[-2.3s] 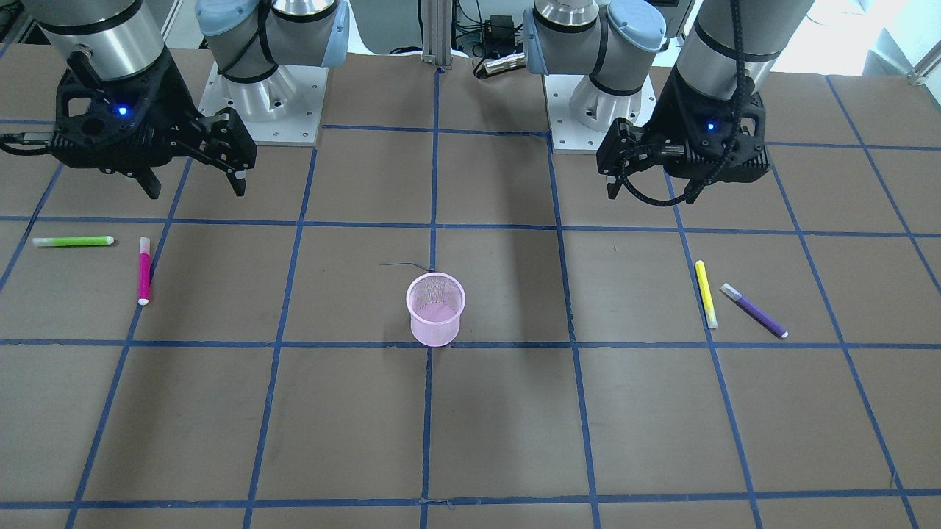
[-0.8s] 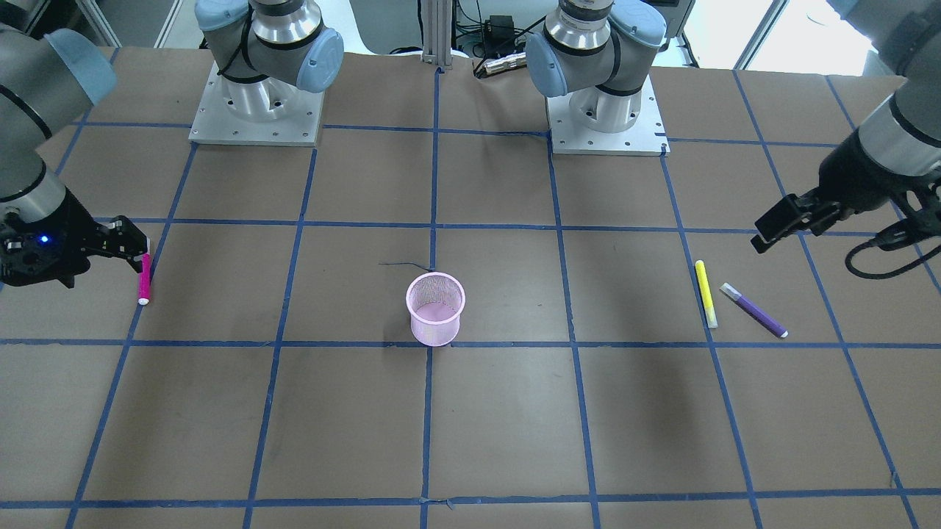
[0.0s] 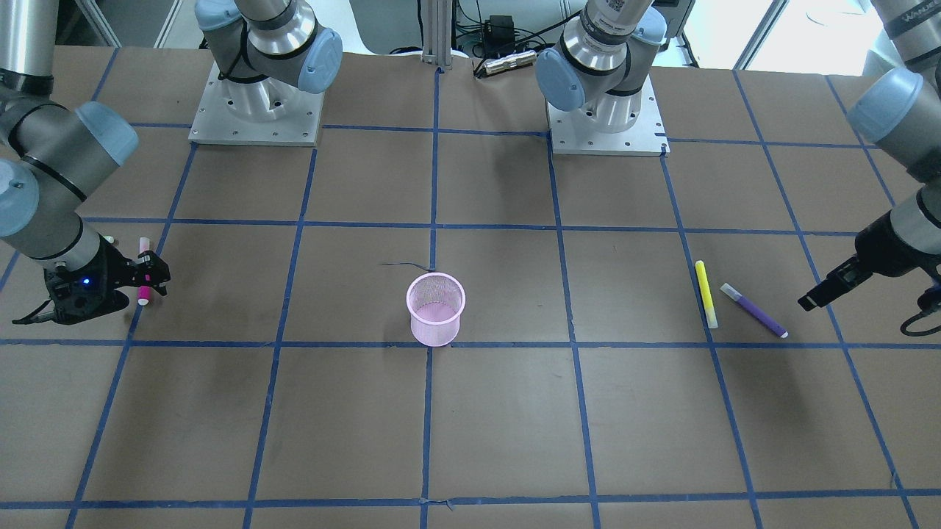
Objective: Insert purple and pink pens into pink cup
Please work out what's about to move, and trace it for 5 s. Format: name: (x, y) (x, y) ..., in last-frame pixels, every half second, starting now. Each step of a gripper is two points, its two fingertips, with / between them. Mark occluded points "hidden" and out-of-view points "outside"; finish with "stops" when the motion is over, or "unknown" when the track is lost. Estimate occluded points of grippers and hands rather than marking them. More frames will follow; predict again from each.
pink pen: (144, 270) (144, 270) (138, 271) (131, 273) (148, 280) (248, 302) (322, 308) (355, 288) (387, 267) (409, 262) (418, 275)
purple pen: (754, 310) (754, 310) (754, 310) (754, 310) (758, 309) (771, 305) (770, 304) (746, 307) (722, 310) (708, 313) (706, 318)
robot's left gripper: (835, 281)/(802, 305) (824, 297)/(794, 326) (803, 316)/(778, 345) (786, 324)/(768, 343) (780, 328)/(769, 340) (787, 331)/(782, 336) (814, 322)/(808, 328) (777, 330)/(770, 336) (749, 336)/(741, 342) (748, 342)/(740, 348) (743, 347)/(735, 353)
robot's right gripper: (164, 293)/(114, 308) (165, 288)/(123, 301) (156, 291)/(134, 298) (140, 293)/(130, 296) (147, 307)/(137, 310) (246, 337)/(235, 341) (361, 318)/(348, 324) (409, 292)/(396, 297) (420, 269)/(408, 274) (430, 282)/(418, 287) (439, 299)/(428, 304)

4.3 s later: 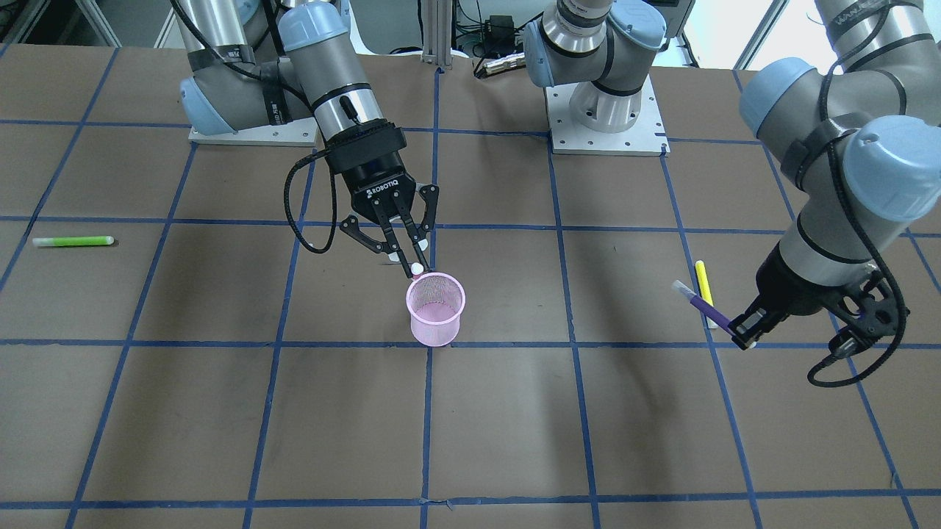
pink pen: (406, 256) (414, 269) (422, 283) (429, 295) (431, 304) (433, 312) stops
purple pen: (709, 312) (707, 316) (705, 320) (691, 325) (650, 329) (609, 333) (548, 316) (485, 297) (464, 292) (456, 292) (451, 292)
robot's left gripper: (747, 338)/(739, 344) (747, 346)/(739, 352) (742, 349)/(734, 355) (740, 354)/(732, 360) (732, 358)/(724, 364) (653, 356)/(645, 362) (557, 336)/(548, 342) (507, 309)/(499, 316) (495, 307)/(488, 314) (483, 304)/(477, 311) (480, 302)/(473, 309)
robot's right gripper: (424, 271)/(413, 276) (437, 294)/(426, 299) (441, 303)/(430, 308) (443, 307)/(432, 312) (456, 298)/(413, 317) (428, 305)/(363, 326) (344, 295)/(274, 305) (288, 233)/(209, 240) (267, 205)/(185, 210) (266, 211)/(191, 214) (262, 215)/(184, 218)

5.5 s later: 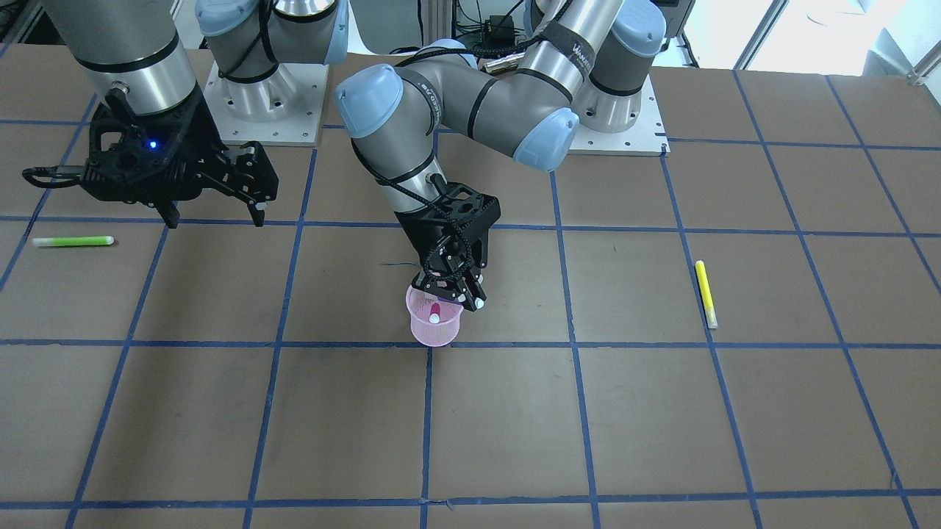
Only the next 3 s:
purple pen: (448, 292) (442, 301) (437, 309) stops
robot's left gripper: (475, 300)/(469, 307) (470, 290)/(454, 307) (488, 275)/(442, 311) (543, 298)/(483, 320) (630, 280)/(565, 290) (686, 231)/(618, 227) (693, 195)/(627, 188)
robot's right gripper: (257, 220)/(179, 222) (256, 220)/(178, 222) (256, 220)/(178, 222) (256, 221)/(178, 222) (255, 219)/(176, 221) (241, 210)/(159, 211) (242, 208)/(161, 209)

